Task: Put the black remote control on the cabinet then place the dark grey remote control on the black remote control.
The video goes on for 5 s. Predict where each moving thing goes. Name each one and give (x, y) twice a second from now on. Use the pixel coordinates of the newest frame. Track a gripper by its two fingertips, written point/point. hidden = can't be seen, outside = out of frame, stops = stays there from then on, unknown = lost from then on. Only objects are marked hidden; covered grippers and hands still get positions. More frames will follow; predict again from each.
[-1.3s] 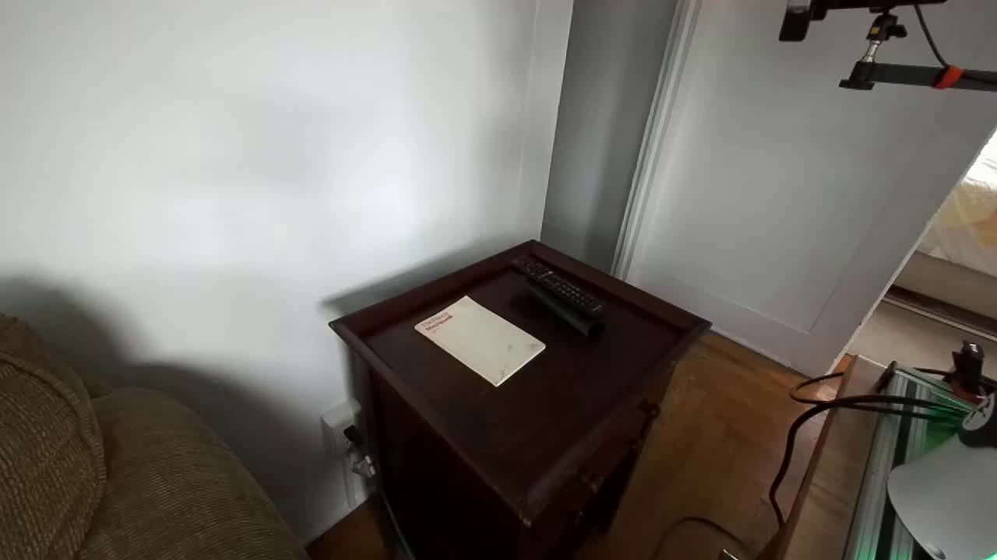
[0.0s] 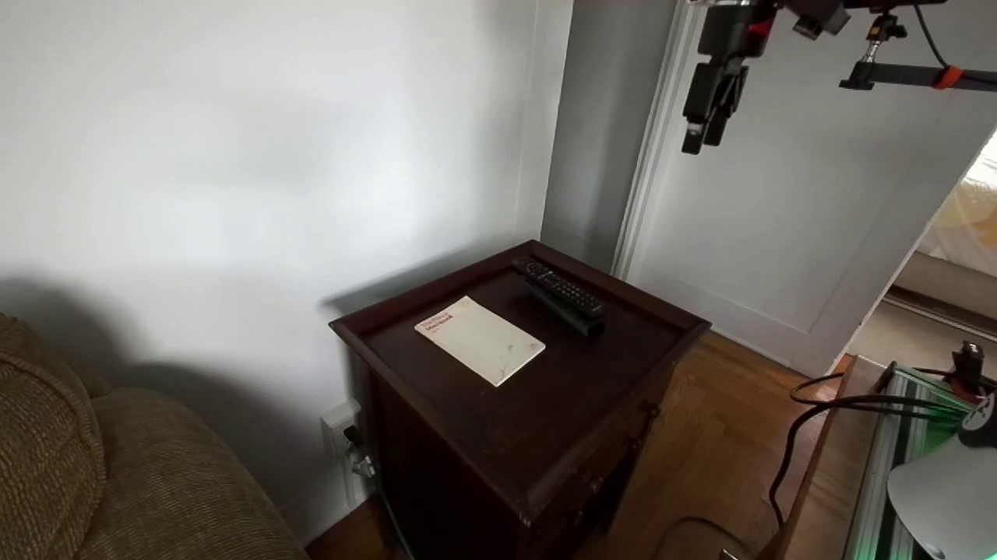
black remote control: (556, 286) (556, 286) (556, 286) (556, 286) (556, 286) (556, 286) (553, 286) (546, 286) (539, 286) (530, 296) (526, 308)
gripper: (702, 152)/(683, 159) (649, 207)/(627, 209) (646, 204)/(624, 207) (621, 226)/(594, 239) (601, 252)/(572, 266) (579, 268)/(551, 282) (566, 280)/(542, 293) (559, 286)/(543, 295) (549, 278)/(533, 287) (534, 297)/(517, 307) (532, 307)/(515, 317)

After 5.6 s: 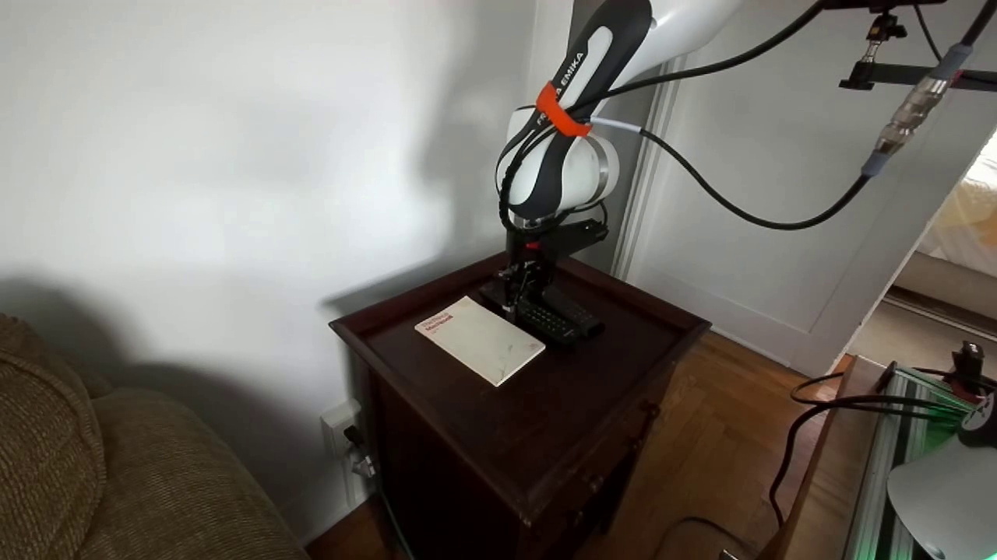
dark grey remote control: (562, 305) (562, 305) (562, 305) (562, 305) (562, 305) (562, 305) (563, 305) (559, 297) (543, 281) (534, 278) (540, 291)
gripper: (533, 308)/(512, 320) (531, 276)/(501, 290) (556, 264)/(525, 278) (582, 281)/(551, 295) (583, 287)/(554, 301) (574, 289)/(546, 302) (566, 298)/(546, 308) (560, 298)/(545, 306) (543, 269)/(528, 278) (530, 277)/(515, 286) (540, 285)/(524, 294)

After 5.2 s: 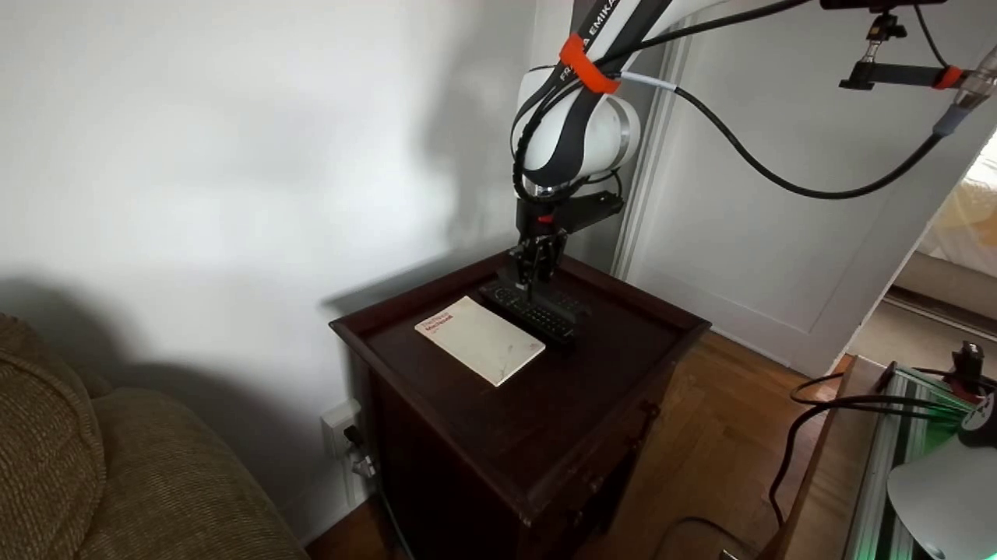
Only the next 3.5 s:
gripper: (541, 289)/(526, 298) (541, 294)/(525, 303) (538, 297)/(521, 306) (535, 300)/(518, 309) (534, 299)/(517, 308) (538, 290)/(508, 306) (538, 255)/(506, 269) (547, 216)/(513, 230)

